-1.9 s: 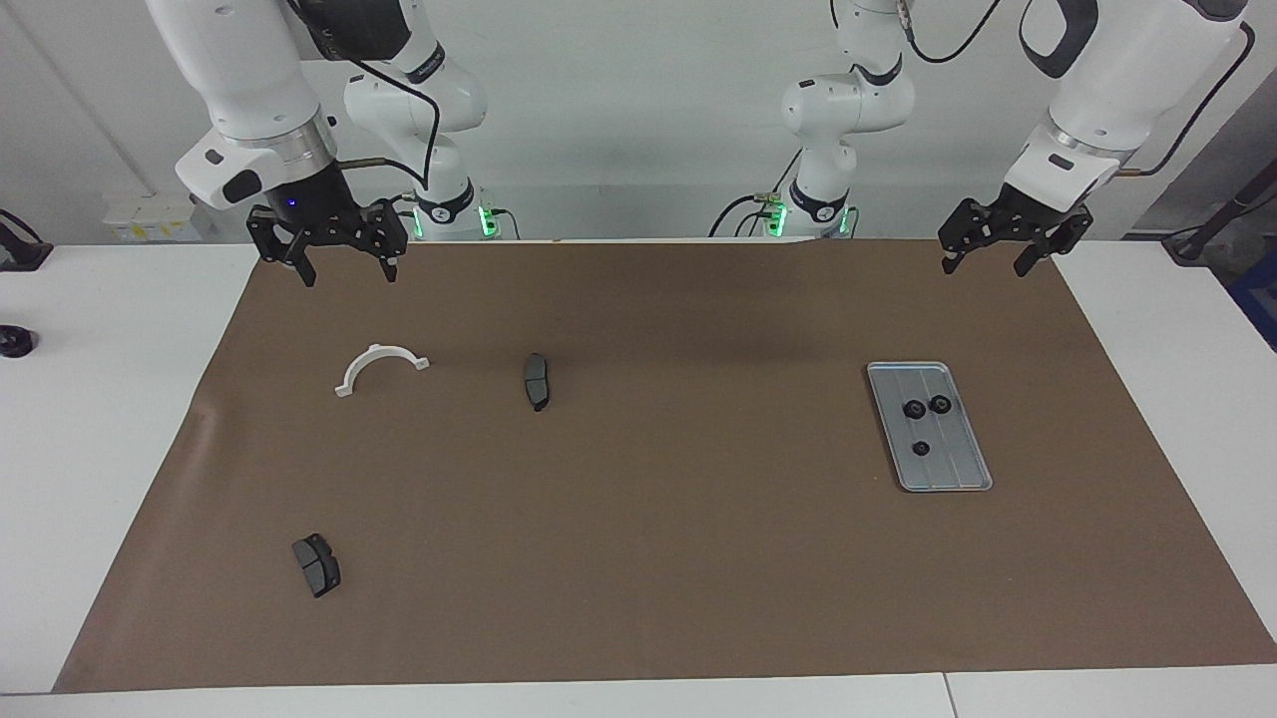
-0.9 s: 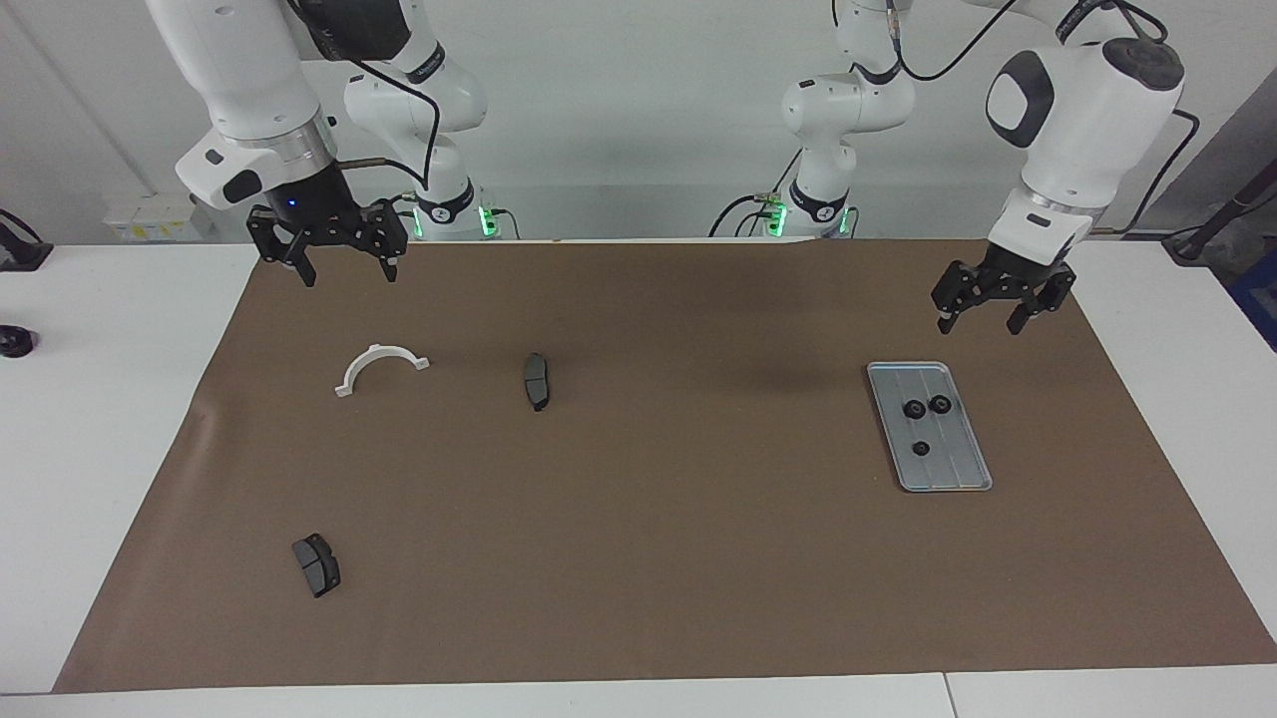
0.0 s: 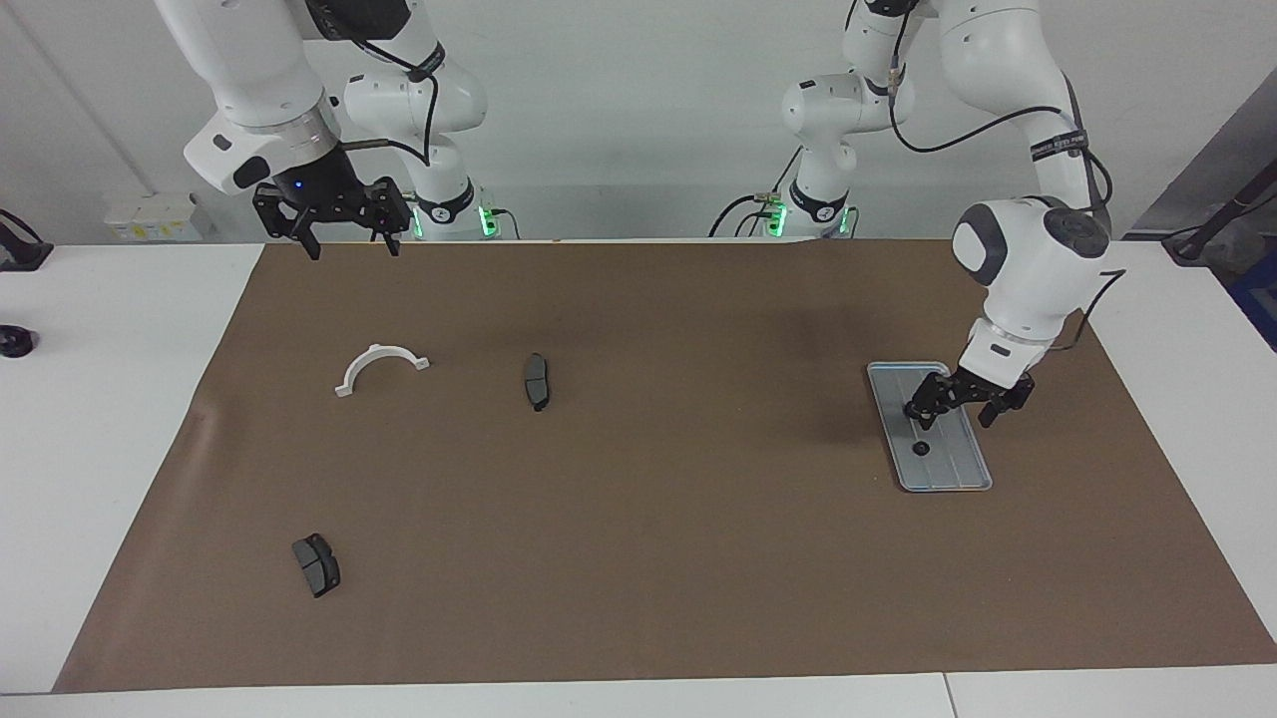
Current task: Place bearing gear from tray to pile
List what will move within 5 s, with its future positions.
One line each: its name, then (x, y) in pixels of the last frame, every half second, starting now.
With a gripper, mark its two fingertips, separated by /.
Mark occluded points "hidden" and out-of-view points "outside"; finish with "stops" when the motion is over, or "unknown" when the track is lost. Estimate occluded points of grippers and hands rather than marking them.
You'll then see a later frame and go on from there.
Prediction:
small black bearing gear: (920, 447) (920, 447) (920, 447) (920, 447) (915, 438) (828, 423) (708, 423) (656, 434) (641, 446) stops
robot's left gripper: (922, 443)/(975, 439) (921, 457)/(952, 455) (916, 454)/(940, 452) (920, 454)/(934, 453) (927, 445)/(941, 445) (828, 425)/(842, 423) (682, 426)/(695, 422) (652, 439)/(664, 435) (631, 451)/(655, 443) (662, 445)/(707, 425) (819, 424)/(859, 395)
robot's right gripper: (319, 240)/(392, 235) (319, 224)/(392, 218) (319, 219)/(392, 212) (318, 225)/(391, 219) (318, 252)/(392, 245) (320, 273)/(394, 268) (319, 273)/(393, 268) (320, 273)/(393, 268) (322, 265)/(395, 260) (321, 262)/(395, 258) (345, 281)/(416, 273)

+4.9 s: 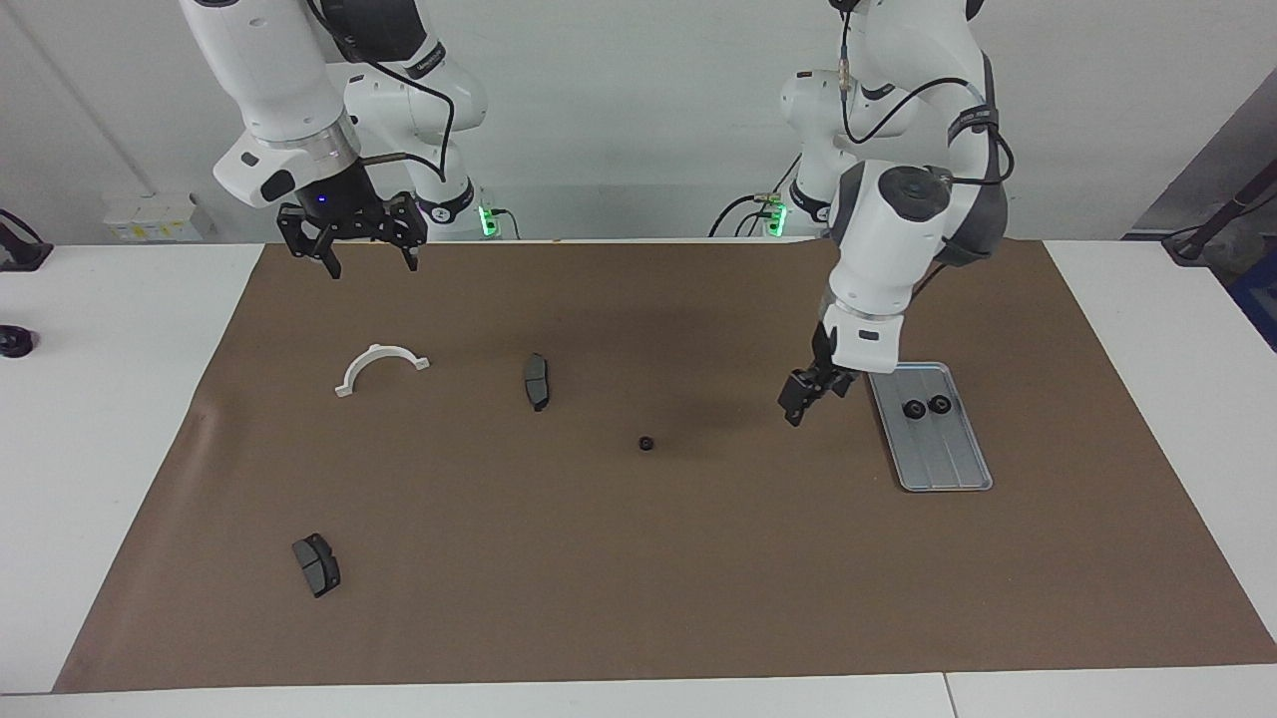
small black bearing gear: (645, 443) (645, 443) (645, 443) (645, 443) (645, 443) (645, 443) (645, 443) (644, 443) (636, 446) (524, 473) (394, 493)
large black bearing gear: (914, 409) (914, 409) (914, 409) (914, 409) (914, 409) (914, 409) (915, 409) (926, 408) (901, 402) (766, 406) (652, 431)
robot's left gripper: (790, 422)/(833, 396) (897, 416)/(929, 384) (913, 405)/(937, 373) (912, 419)/(929, 394) (913, 420)/(924, 402) (913, 419)/(922, 404) (913, 419)/(921, 406) (929, 417)/(939, 404) (871, 406)/(888, 396) (747, 406)/(766, 400) (633, 446)/(650, 438)
robot's right gripper: (338, 271)/(409, 265) (406, 351)/(472, 341) (504, 426)/(563, 418) (604, 437)/(659, 431) (607, 451)/(662, 446) (613, 453)/(654, 449) (623, 448)/(657, 444) (635, 447)/(651, 444) (618, 454)/(632, 453) (498, 485)/(514, 482) (379, 497)/(395, 494)

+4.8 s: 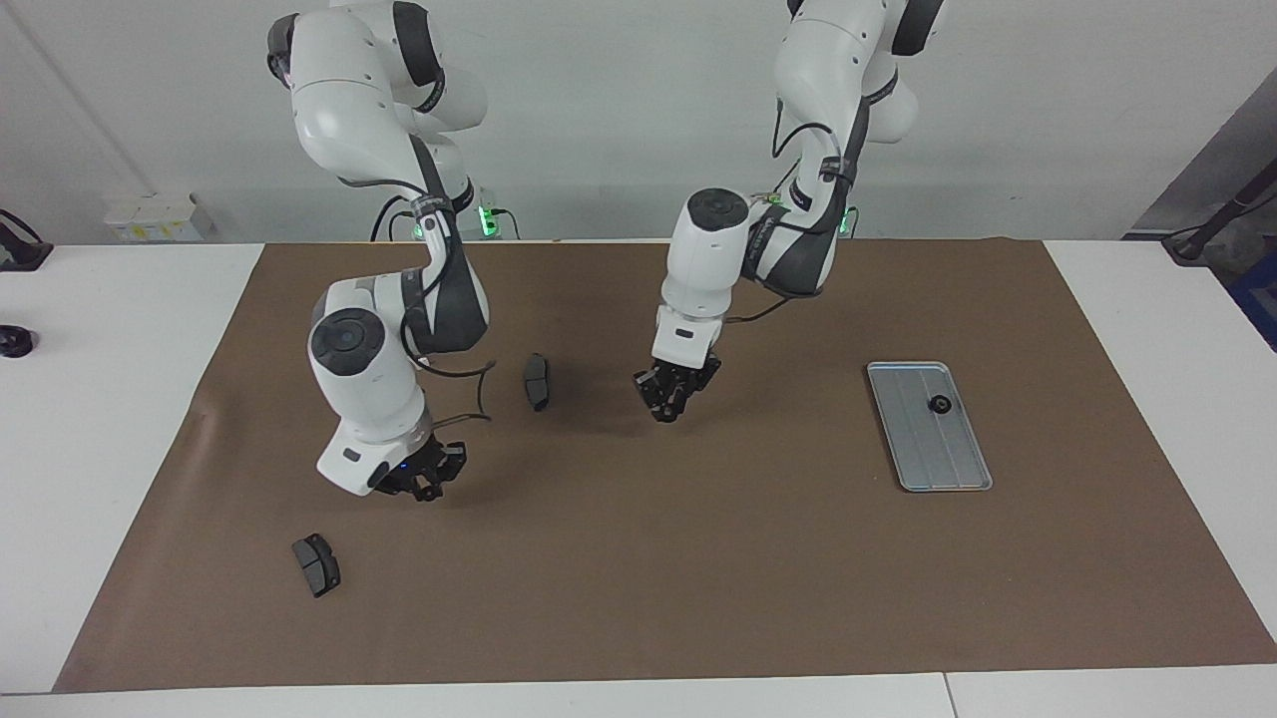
small black bearing gear: (427, 493) (360, 493) (342, 501) stops
large black bearing gear: (664, 413) (639, 448) (637, 457) (638, 459) (638, 459) (638, 459) (638, 459) (638, 459) (637, 459) (632, 460) (607, 472)
robot's left gripper: (660, 419)/(678, 412) (630, 457)/(645, 448) (627, 462)/(647, 450) (686, 440)/(725, 410) (849, 422)/(890, 391) (930, 414)/(969, 387) (937, 409)/(968, 382) (939, 421)/(958, 393) (938, 418)/(949, 398) stops
robot's right gripper: (424, 495)/(440, 491) (346, 495)/(362, 492) (331, 504)/(354, 500) (358, 504)/(403, 495) (519, 473)/(562, 468) (614, 458)/(655, 451) (615, 462)/(655, 456) (615, 461)/(652, 456) (615, 460)/(648, 455) (620, 461)/(640, 458) (585, 477)/(605, 474)

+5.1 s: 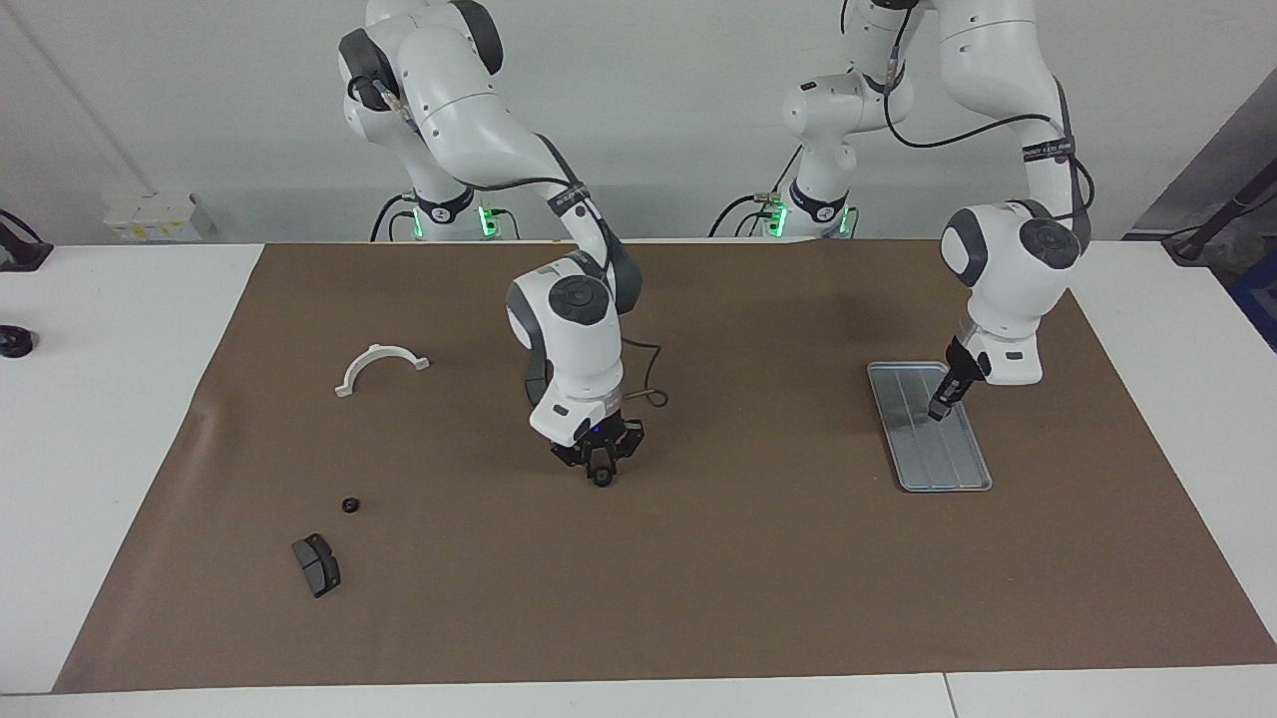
large black bearing gear: (601, 475) (463, 511) (384, 520) (385, 519) (402, 497) (433, 476) (448, 469) stops
large black bearing gear: (938, 409) (826, 405) (672, 420) (638, 445) stops
robot's left gripper: (923, 416)/(935, 405) (792, 409)/(810, 403) (643, 431)/(661, 426) (623, 450)/(655, 441) (645, 447)/(691, 429) (779, 419)/(833, 404) (895, 387)/(956, 385) (935, 342)/(1000, 344) (951, 282)/(1020, 282) (950, 278)/(1016, 274) (942, 274)/(1009, 272)
robot's right gripper: (554, 490)/(575, 486) (415, 514)/(438, 508) (371, 517)/(394, 512) (370, 521)/(393, 517) (395, 491)/(417, 488) (424, 471)/(445, 470) (435, 461)/(459, 462) (421, 457)/(478, 458) (520, 454)/(579, 450) (603, 439)/(658, 432) (606, 447)/(660, 440)

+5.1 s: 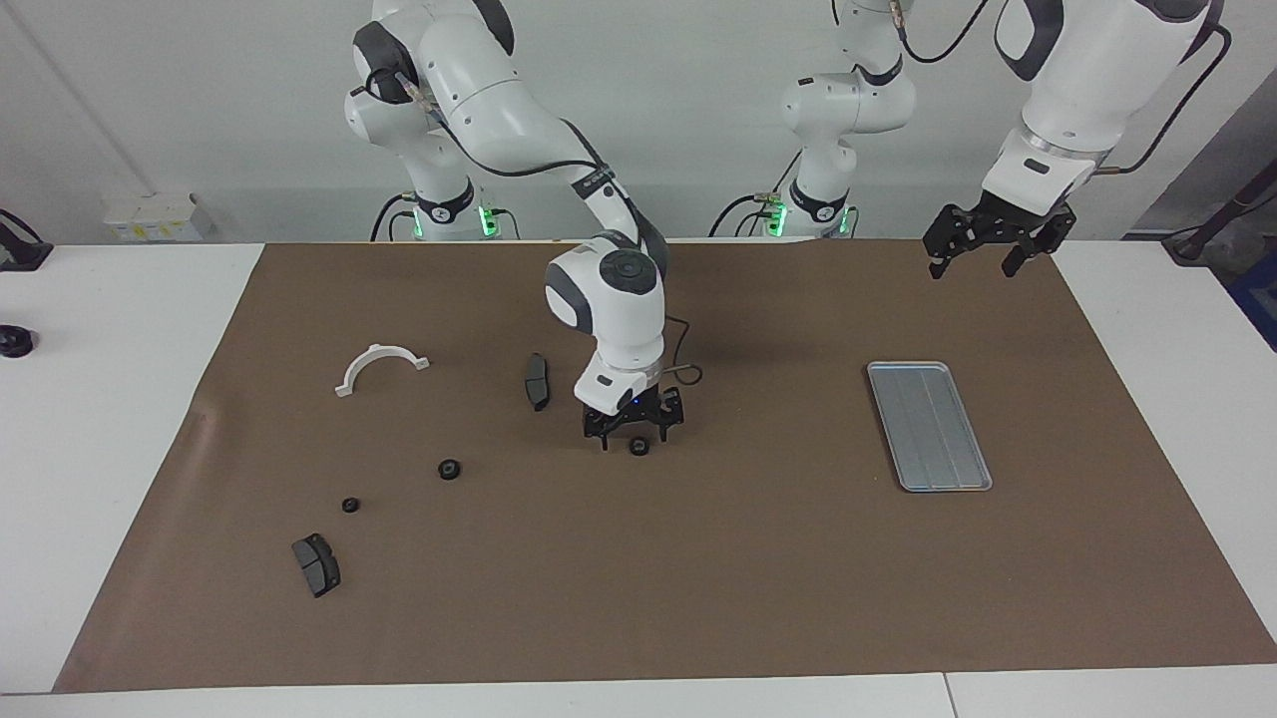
large black bearing gear: (638, 445) (638, 445) (636, 445) (626, 450) (581, 473) (492, 506) (428, 531) (418, 546) stops
robot's right gripper: (606, 447)/(660, 440) (614, 448)/(655, 442) (622, 449)/(648, 445) (622, 450)/(642, 447) (560, 482)/(582, 479) (457, 515)/(480, 510) (401, 535)/(425, 529) (395, 542)/(423, 535) (368, 519)/(405, 512) (335, 430)/(376, 424) (296, 302)/(352, 298)

